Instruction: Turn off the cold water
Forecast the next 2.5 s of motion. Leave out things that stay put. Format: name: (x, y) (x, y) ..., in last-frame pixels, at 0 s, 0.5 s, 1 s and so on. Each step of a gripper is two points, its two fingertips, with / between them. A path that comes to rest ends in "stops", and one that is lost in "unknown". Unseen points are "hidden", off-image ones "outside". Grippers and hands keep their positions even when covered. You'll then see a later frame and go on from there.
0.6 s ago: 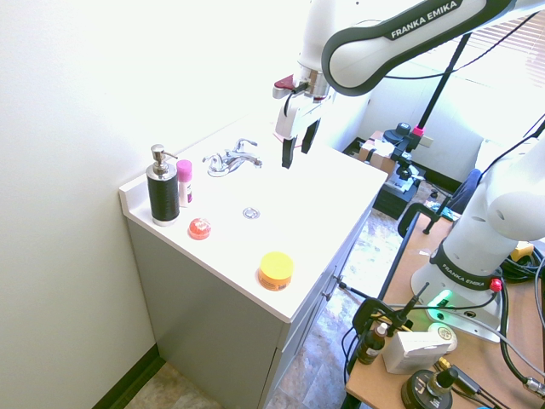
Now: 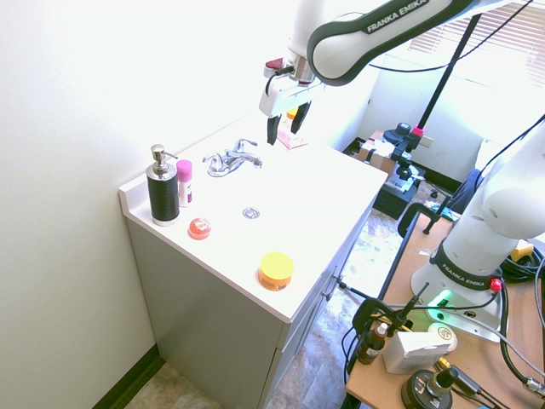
robot gripper: (272, 144)/(294, 133) (259, 144)/(282, 133) (252, 143)/(274, 133) (253, 142)/(275, 131) (254, 141)/(276, 130) (250, 137)/(274, 127)

